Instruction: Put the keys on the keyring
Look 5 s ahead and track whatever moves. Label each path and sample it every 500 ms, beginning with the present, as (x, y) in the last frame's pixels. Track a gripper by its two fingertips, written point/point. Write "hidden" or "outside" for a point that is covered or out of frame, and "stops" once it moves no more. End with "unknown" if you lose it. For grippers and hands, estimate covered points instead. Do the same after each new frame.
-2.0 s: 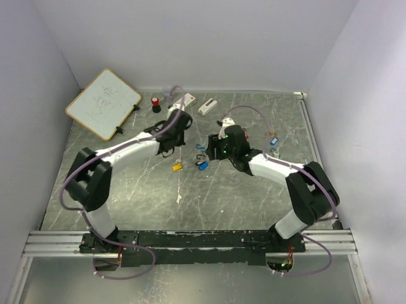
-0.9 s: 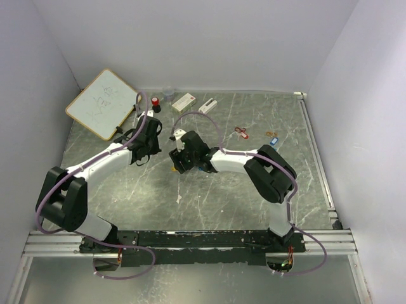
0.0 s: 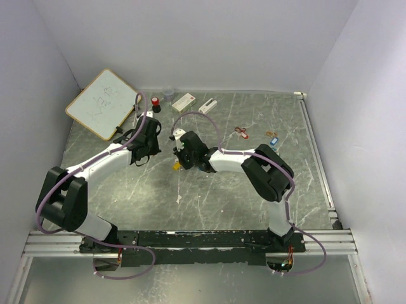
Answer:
yellow-tagged key: (178, 165) (178, 164) hidden (190, 158) (189, 157) (188, 157) (189, 156) (190, 155) (191, 154) (193, 153) (195, 151)
orange S-shaped carabiner: hidden hidden (164, 145) hidden (184, 148) (186, 149) (187, 149) (188, 150) (189, 150) stops
robot's left gripper: (154, 148)/(154, 148) (155, 149)/(155, 149) (162, 145)/(162, 145) (178, 149)/(178, 149) (181, 149)/(182, 149) (184, 149)/(185, 149) (185, 149)/(185, 149) (186, 150)/(186, 150) stops
robot's right gripper: (180, 163)/(181, 162) (182, 161)/(183, 161) (189, 156)/(189, 155) (189, 155)/(190, 155) (189, 154)/(189, 154) (188, 154)/(188, 153) (188, 153)/(189, 153) (190, 152)/(190, 151) (191, 150)/(191, 150) (193, 148)/(194, 148) (195, 147)/(195, 147)

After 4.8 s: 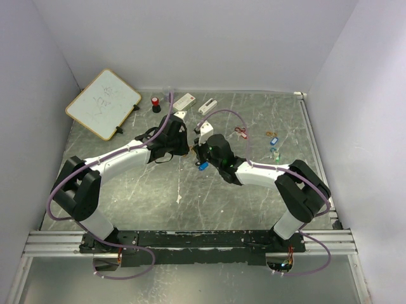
yellow-tagged key: (194, 151) (195, 151) (202, 147) hidden hidden hidden hidden (252, 162) stops
orange S-shaped carabiner: (192, 149) (193, 149) hidden (227, 139) hidden hidden hidden hidden hidden hidden hidden
robot's left gripper: (188, 150)/(189, 150) (189, 150)/(190, 150) (179, 146)/(195, 147) (175, 146)/(194, 147) (175, 149)/(194, 149) (175, 149)/(194, 150) (177, 151)/(195, 151) (179, 148)/(197, 148) (168, 150)/(186, 148) (165, 151)/(182, 148) (163, 151)/(181, 149)
robot's right gripper: (194, 147)/(195, 147) (196, 147)/(196, 146) (206, 141)/(206, 141) (235, 139)/(235, 139) (248, 149)/(248, 149) (242, 150)/(254, 152) (221, 145)/(233, 144) (209, 140)/(220, 137) (196, 147)/(206, 142) (195, 151)/(205, 146) (191, 153)/(201, 149)

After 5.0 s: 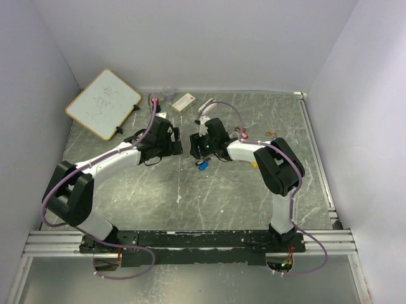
robot's left gripper: (163, 152)/(181, 149) (162, 152)/(180, 149) (171, 148)/(187, 147) (184, 145)/(200, 147) (186, 143)/(201, 148) (188, 145)/(202, 151) (191, 145)/(202, 149) (195, 147)/(198, 148) (193, 148)/(193, 148) (178, 138)/(178, 138) (174, 145)/(174, 145)
robot's right gripper: (190, 153)/(200, 149) (189, 155)/(200, 151) (207, 137)/(219, 135) (226, 140)/(238, 140) (227, 141)/(239, 141) (228, 142)/(239, 142) (229, 142)/(240, 142) (228, 142)/(240, 142) (224, 147)/(234, 146) (206, 156)/(215, 153) (203, 161)/(212, 159)

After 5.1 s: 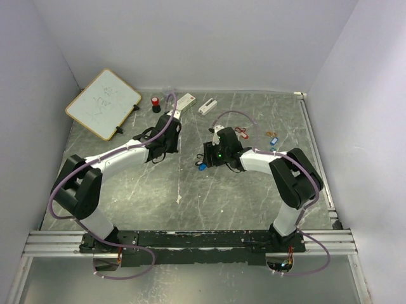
blue-tagged key: (203, 166) (200, 165) (197, 162) (198, 162) (198, 163) (198, 162) (198, 162) (199, 148) stops
blue S-shaped carabiner: hidden hidden (167, 140) (167, 141) (167, 141) (167, 141) (167, 142) (174, 137) (182, 137) (191, 138) (197, 140)
black S-shaped carabiner: (202, 155) (196, 156) (186, 157) stops
robot's left gripper: (174, 145)/(174, 145) (171, 145)/(171, 145) (162, 142)/(162, 142) (163, 143)/(163, 143) (163, 144)/(163, 144) (163, 144)/(163, 144) (163, 144)/(163, 144) (172, 140)/(172, 140) (182, 139)/(182, 139) (190, 141)/(190, 141) (196, 143)/(196, 143)
robot's right gripper: (203, 162)/(212, 159) (194, 158)/(203, 155) (180, 154)/(188, 152) (189, 157)/(198, 155) (193, 158)/(197, 157) (197, 157)/(198, 157) (197, 156)/(198, 156) (202, 144)/(203, 144) stops

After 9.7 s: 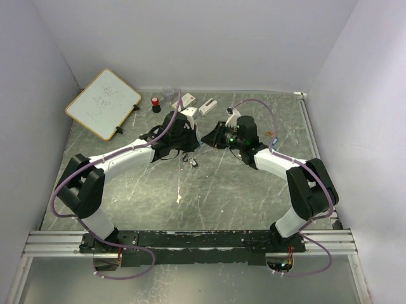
blue-tagged key: (201, 143) (201, 143) (201, 143) hidden hidden hidden (211, 139) (231, 143) hidden hidden (222, 141)
blue S-shaped carabiner: (200, 143) (200, 143) (200, 143) hidden hidden hidden (212, 136) (231, 141) hidden hidden (221, 138)
robot's left gripper: (199, 145)/(199, 145) (199, 144)/(199, 144) (200, 144)/(200, 144) (201, 143)/(201, 143) (201, 143)/(201, 143) (193, 140)/(206, 144) (183, 135)/(197, 137) (183, 136)/(197, 138) stops
robot's right gripper: (202, 139)/(204, 139) (202, 139)/(204, 139) (201, 138)/(204, 139) (202, 139)/(204, 139) (202, 138)/(203, 139) (204, 138)/(205, 138) (207, 138)/(208, 138) (236, 131)/(238, 132) (250, 142)/(252, 142) (241, 143)/(242, 143) (225, 130)/(226, 130)

